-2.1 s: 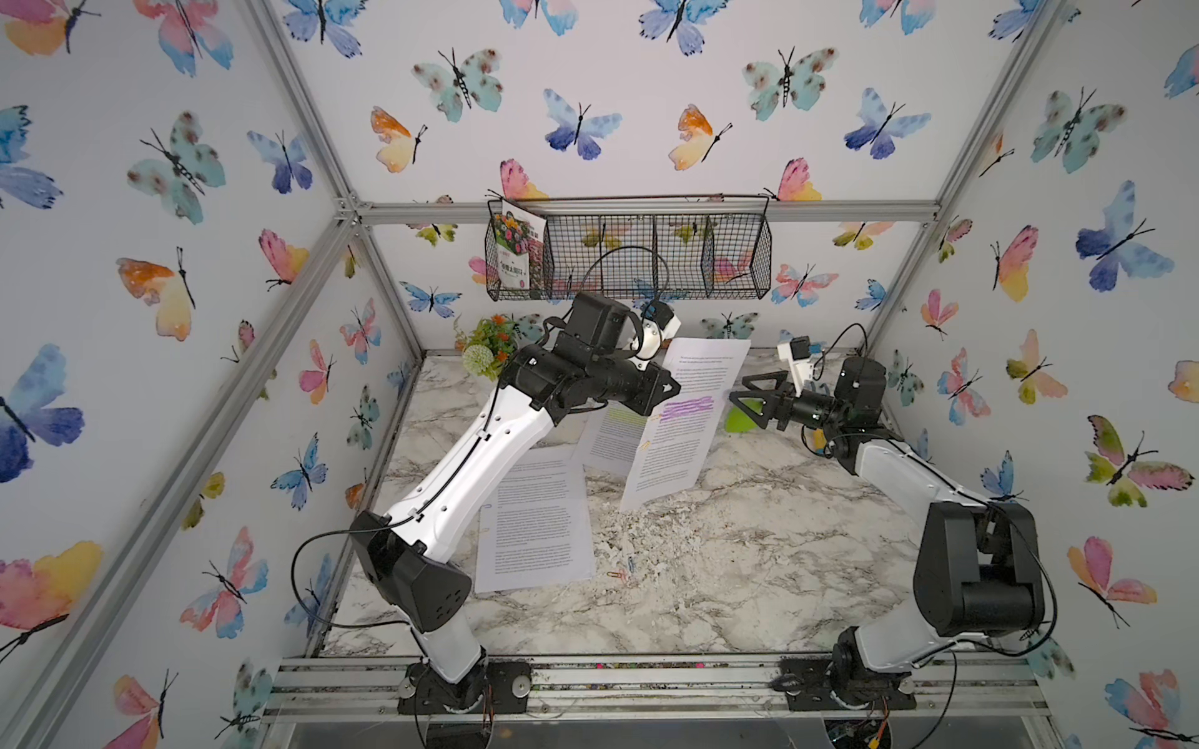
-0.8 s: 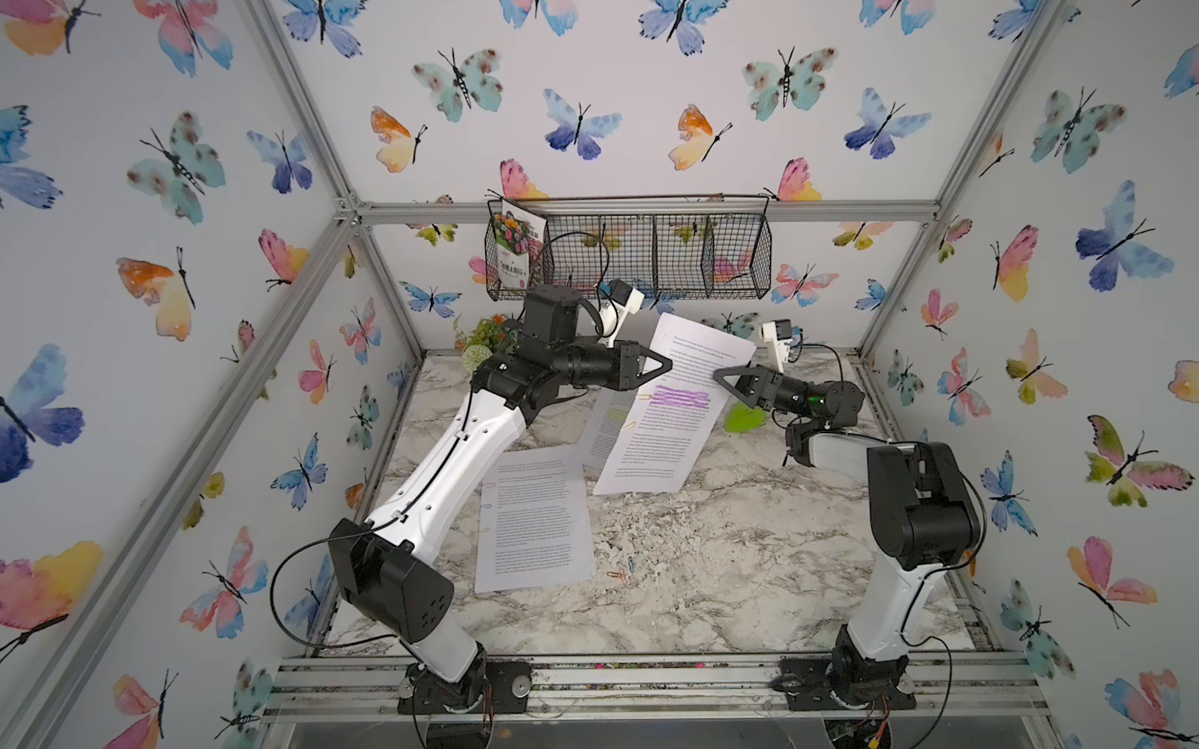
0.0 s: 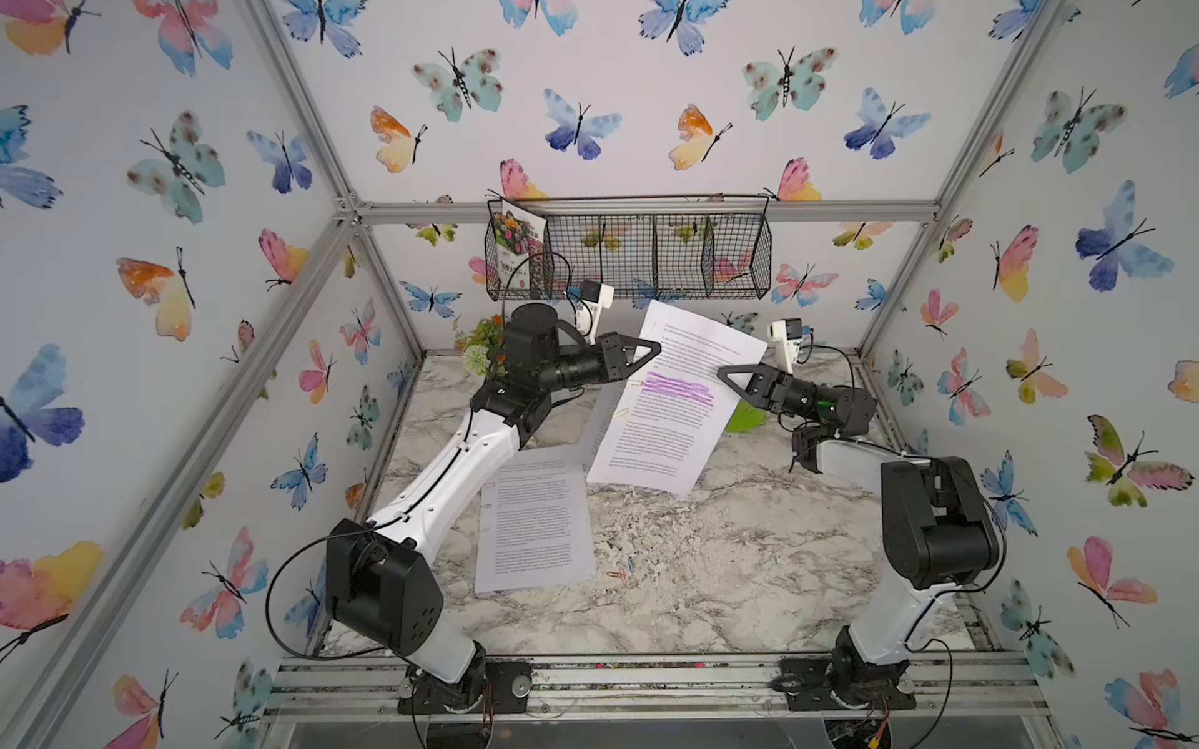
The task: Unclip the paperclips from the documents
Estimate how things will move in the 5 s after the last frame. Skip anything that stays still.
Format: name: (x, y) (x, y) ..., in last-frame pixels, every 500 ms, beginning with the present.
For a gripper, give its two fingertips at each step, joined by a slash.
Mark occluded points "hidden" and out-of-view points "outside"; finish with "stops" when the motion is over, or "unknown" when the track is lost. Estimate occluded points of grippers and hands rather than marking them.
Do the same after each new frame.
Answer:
blue paperclip: (646, 331) (643, 335) (643, 332) (644, 333) (643, 330) (644, 325) (638, 316) (635, 316) (628, 333) (626, 352) (602, 365)
robot's left gripper: (656, 347)/(657, 346) (642, 361)/(652, 357) (625, 375)/(638, 372) (635, 383)/(644, 381) (643, 385)/(646, 384) (648, 381)/(648, 381) (645, 367)/(645, 367) (640, 373)/(645, 369) (626, 370)/(633, 368) (625, 360)/(626, 360) (615, 364)/(615, 364)

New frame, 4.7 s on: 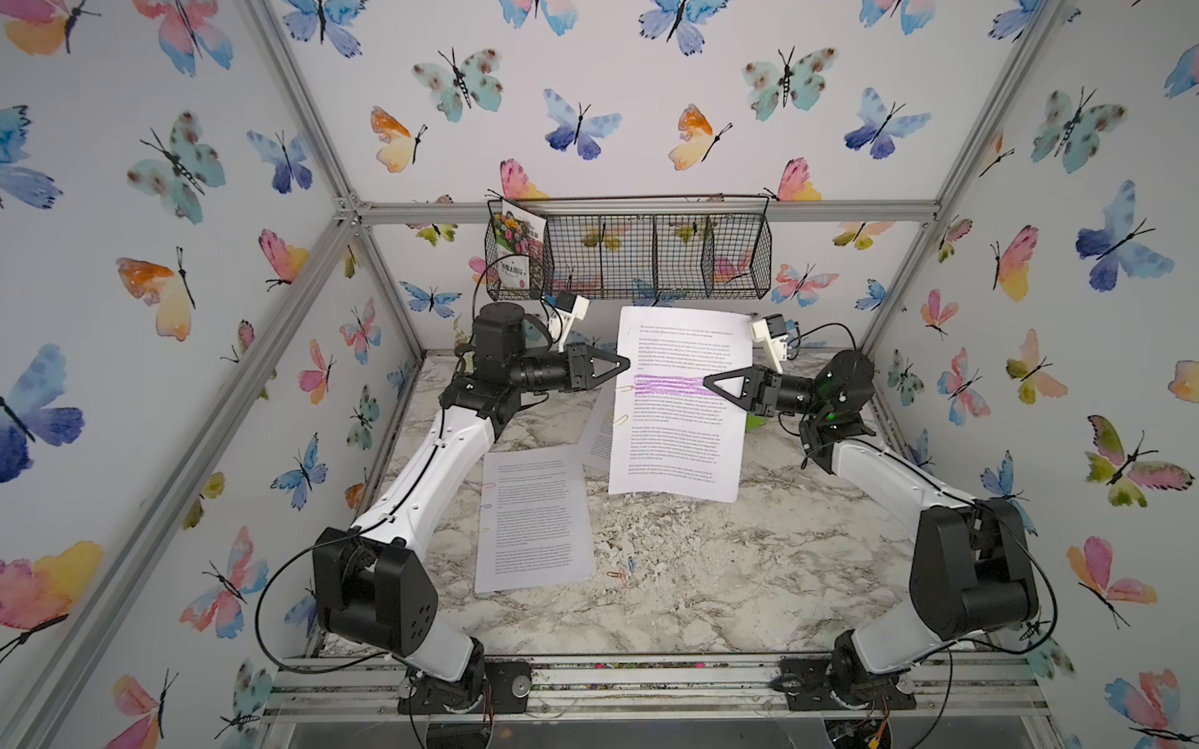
document with purple highlighting: (680, 403) (695, 393) (704, 382) (721, 398) (718, 414) (719, 423) (714, 421) (693, 419) (695, 406) (682, 404) (673, 403)
blue paperclip: (626, 360) (586, 369) (618, 468) (628, 521) (630, 547) (631, 556) stops
pink paperclip: (624, 388) (643, 373) (656, 361) (682, 376) (675, 393) (676, 401) (661, 397) (631, 399) (637, 384) (622, 390) (613, 395)
yellow paperclip: (620, 419) (639, 401) (654, 388) (682, 403) (675, 421) (677, 429) (663, 425) (631, 433) (639, 414) (624, 420) (614, 425)
robot's left gripper: (626, 363)/(627, 362) (586, 369)/(587, 369) (614, 466)/(616, 466) (630, 519)/(631, 519) (620, 531)/(635, 538) (612, 511)/(633, 518) (600, 406)/(627, 411) (612, 378)/(640, 388) (591, 380)/(623, 384) (601, 385)/(631, 397) (619, 393)/(629, 401)
robot's right gripper: (705, 380)/(705, 380) (717, 374)/(717, 374) (720, 363)/(721, 362) (726, 377)/(727, 376) (730, 400)/(730, 400) (729, 408)/(730, 408) (727, 405)/(727, 404) (715, 402)/(715, 401) (710, 392)/(710, 392) (704, 390)/(703, 389) (698, 387)/(697, 386)

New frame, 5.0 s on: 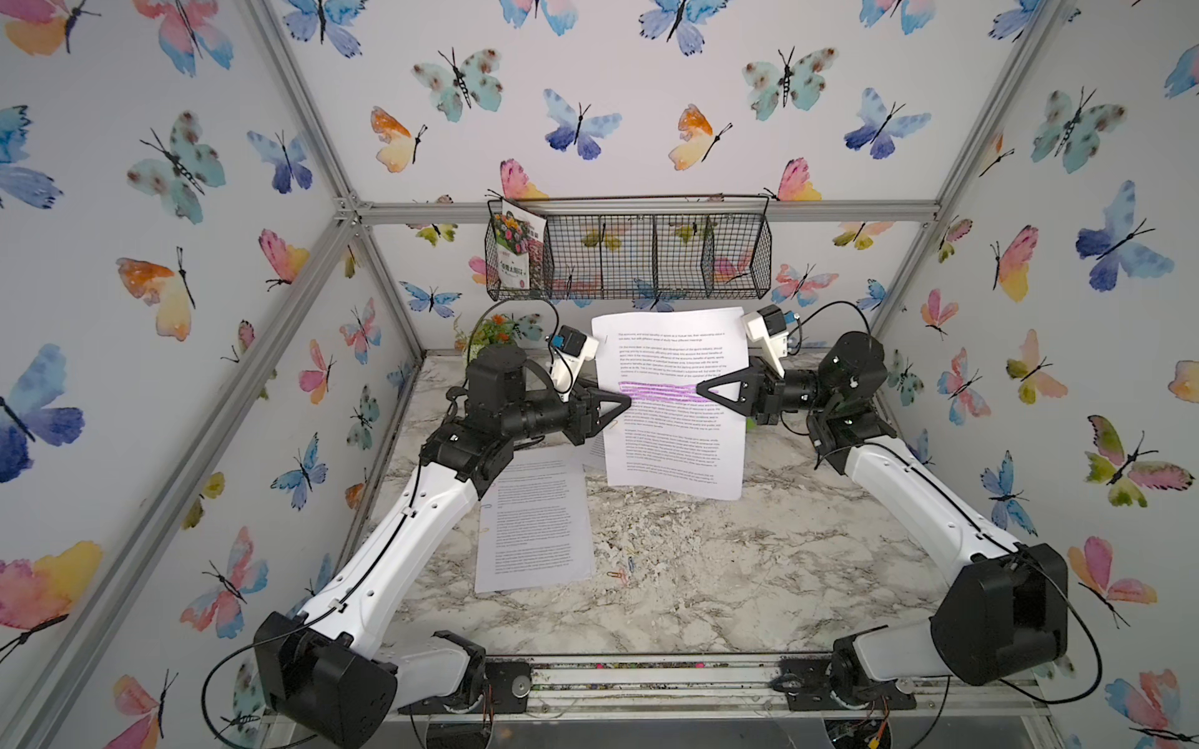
document with purple highlighting: (673, 403) (671, 403) (669, 401) (673, 397) (702, 391) (700, 405) (689, 415) (682, 416) (682, 414) (671, 414) (671, 416)
pink paperclip: (613, 395) (611, 393) (607, 391) (614, 389) (648, 374) (645, 389) (631, 399) (624, 402) (626, 399) (613, 406) (611, 408)
yellow paperclip: (614, 425) (611, 425) (609, 423) (615, 418) (648, 400) (645, 416) (632, 430) (626, 434) (628, 433) (614, 438) (616, 438)
robot's left gripper: (619, 393)/(629, 401) (619, 393)/(625, 397) (609, 391)/(613, 394) (605, 395)/(606, 395) (586, 423)/(588, 424) (596, 420)/(617, 432) (618, 384)/(636, 401) (626, 397)/(634, 405) (632, 402)/(632, 403) (613, 406)/(614, 406) (594, 408)/(595, 409)
robot's right gripper: (698, 387)/(697, 386) (696, 386)/(696, 385) (694, 384)/(694, 383) (693, 386)/(693, 384) (719, 375)/(719, 374) (722, 391)/(721, 390) (705, 405)/(704, 404) (702, 399)/(701, 398) (702, 396)/(701, 394) (696, 402)/(695, 401) (695, 404)/(694, 403)

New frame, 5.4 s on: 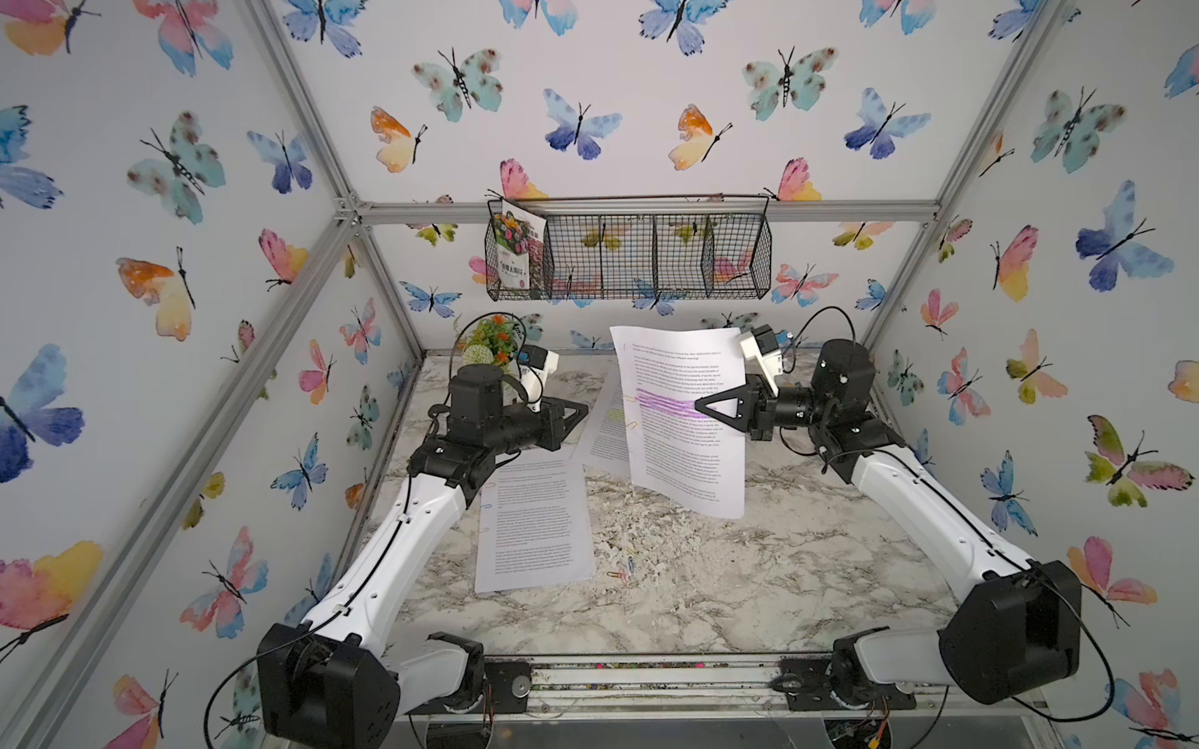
document with purple highlighting: (682, 418) (676, 419) (674, 414) (674, 415) (677, 416) (691, 406) (697, 401) (761, 414) (747, 426) (711, 417) (690, 409)
pink paperclip: (629, 399) (620, 406) (614, 404) (614, 404) (612, 407) (592, 408) (622, 507) (622, 552) (624, 565) stops
yellow paperclip: (633, 427) (622, 436) (616, 434) (615, 437) (620, 437) (641, 414) (639, 412) (734, 418) (713, 429) (663, 428) (635, 422)
robot's left gripper: (585, 409)/(587, 410) (605, 403)/(620, 412) (621, 405)/(622, 407) (622, 400)/(623, 402) (620, 404)/(621, 405) (590, 408)/(591, 408) (618, 505)/(619, 506) (618, 550)/(623, 551) (614, 538)/(629, 543) (613, 419)/(632, 429) (626, 400)/(645, 414)
robot's right gripper: (697, 404)/(696, 403) (698, 404)/(697, 403) (698, 397)/(698, 395) (698, 397)/(697, 396) (699, 397)/(698, 396) (707, 394)/(706, 393) (719, 377)/(719, 376) (758, 391)/(759, 391) (752, 403)/(753, 403) (729, 392)/(729, 391) (706, 394)/(706, 392)

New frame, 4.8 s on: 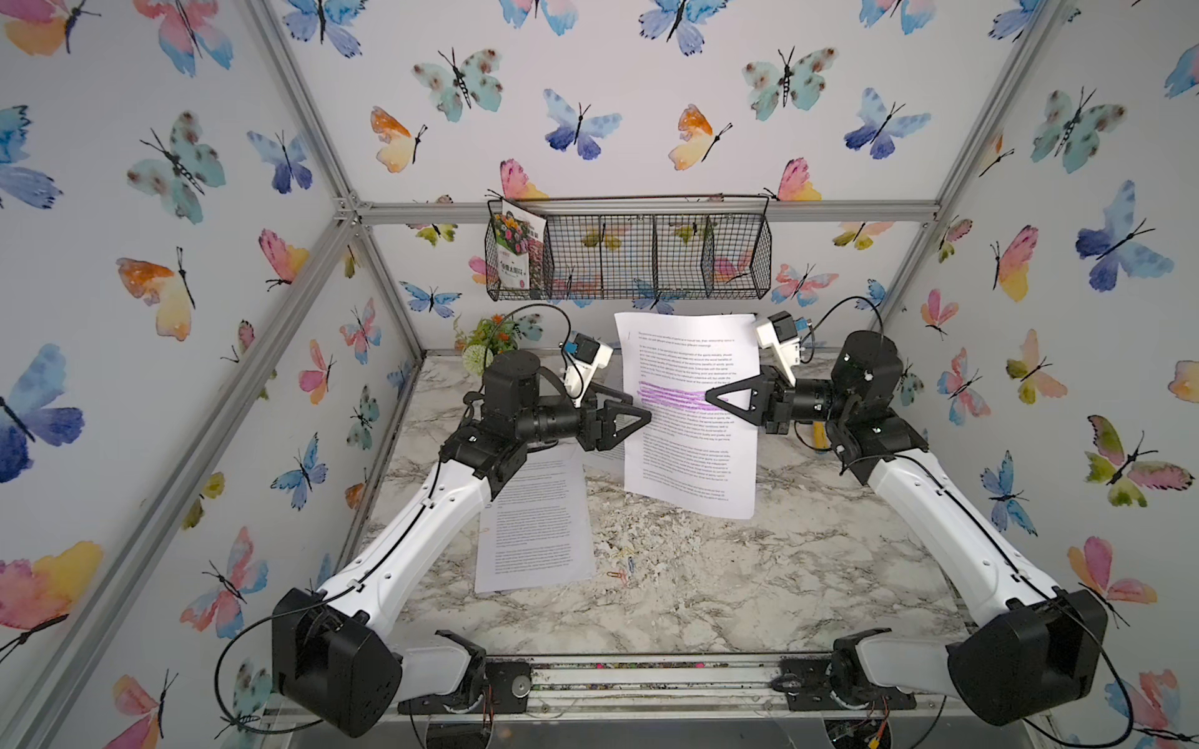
document with purple highlighting: (689, 412) (690, 407) (683, 413) (679, 413) (683, 407) (691, 403) (705, 401) (719, 411) (726, 444) (739, 474) (742, 485)
yellow paperclip: (633, 427) (635, 420) (625, 430) (619, 431) (610, 441) (603, 455) (601, 490) (614, 556) (615, 563) stops
robot's left gripper: (630, 398)/(647, 414) (621, 408)/(640, 419) (646, 419)/(649, 423) (637, 425)/(637, 425) (626, 427)/(626, 427) (589, 430)/(590, 431) (610, 508)/(612, 508) (610, 551)/(618, 553) (610, 527)/(623, 531) (540, 453)/(558, 451) (450, 464)/(483, 448)
robot's right gripper: (708, 395)/(708, 394) (706, 392)/(706, 391) (704, 392)/(704, 391) (702, 393)/(702, 392) (701, 396)/(700, 395) (714, 388)/(714, 386) (714, 381)/(714, 380) (723, 389)/(724, 389) (724, 410)/(725, 410) (761, 450)/(763, 451) (783, 438)/(813, 445)

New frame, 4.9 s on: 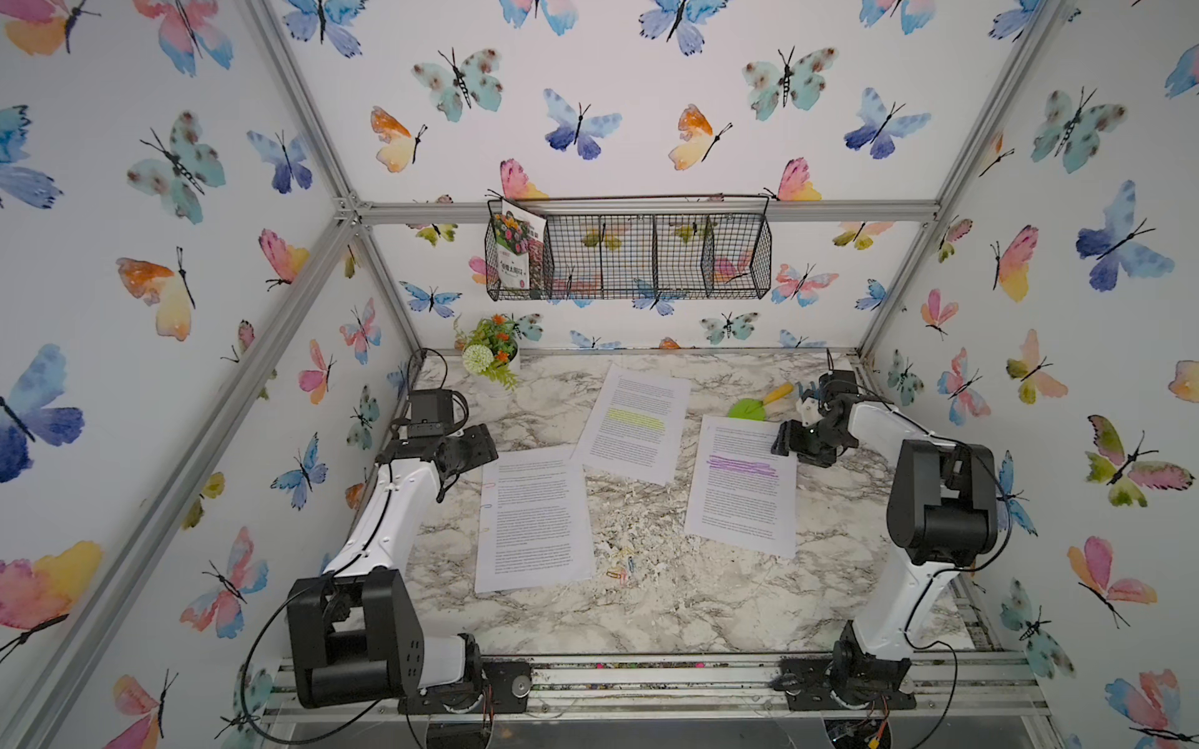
document without highlighting: (536, 519) (536, 519) (536, 519) (536, 519) (534, 518) (526, 517) (514, 508) (512, 491) (517, 472) stops
robot's left gripper: (458, 458)/(492, 444) (460, 480)/(491, 462) (474, 480)/(504, 463) (485, 470)/(512, 456) (497, 478)/(511, 471) (487, 470)/(492, 468) (475, 454)/(476, 453) (480, 430)/(482, 430) (491, 406)/(493, 406) (503, 388)/(504, 388) (464, 454)/(506, 439)
robot's right gripper: (773, 451)/(800, 459) (710, 417)/(738, 416) (606, 499)/(623, 489) (583, 521)/(598, 514) (561, 523)/(574, 518) (560, 522)/(573, 517) (559, 520)/(572, 515) (565, 513)/(582, 506) (595, 456)/(609, 451) (589, 436)/(597, 424) (587, 449)/(602, 446)

